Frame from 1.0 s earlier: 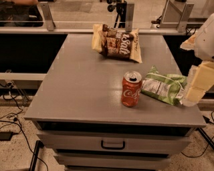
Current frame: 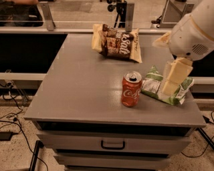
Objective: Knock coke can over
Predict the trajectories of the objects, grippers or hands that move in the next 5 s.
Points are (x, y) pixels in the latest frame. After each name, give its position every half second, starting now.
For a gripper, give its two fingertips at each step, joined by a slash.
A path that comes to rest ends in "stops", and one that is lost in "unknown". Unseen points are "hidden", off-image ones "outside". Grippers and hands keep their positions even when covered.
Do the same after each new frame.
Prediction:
robot gripper: (161, 98)/(153, 44) (150, 101)/(144, 50) (139, 105)/(135, 55) (132, 108)/(130, 59) (133, 108)/(131, 59) (134, 109)/(133, 59) (133, 111)/(132, 62) (132, 112)/(131, 64) (131, 112)/(131, 64) (130, 111)/(132, 68) (125, 104)/(130, 74)

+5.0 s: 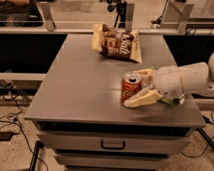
red coke can: (131, 90) (130, 90) (128, 84) (126, 69) (124, 55) (129, 51) (135, 52) (133, 59) (130, 67) (128, 69) (126, 71)
robot gripper: (125, 104)/(130, 74) (123, 99)/(128, 77) (121, 92)/(126, 72) (119, 77)/(122, 58) (119, 63)/(120, 45) (124, 60)/(123, 42) (132, 62)/(128, 44) (131, 68)/(127, 51) (129, 76)/(124, 58) (129, 80)/(123, 59) (133, 86)/(120, 56)

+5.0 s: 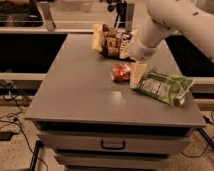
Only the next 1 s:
robot gripper: (133, 86)/(120, 56) (135, 87)/(118, 46) (137, 82)/(115, 38)

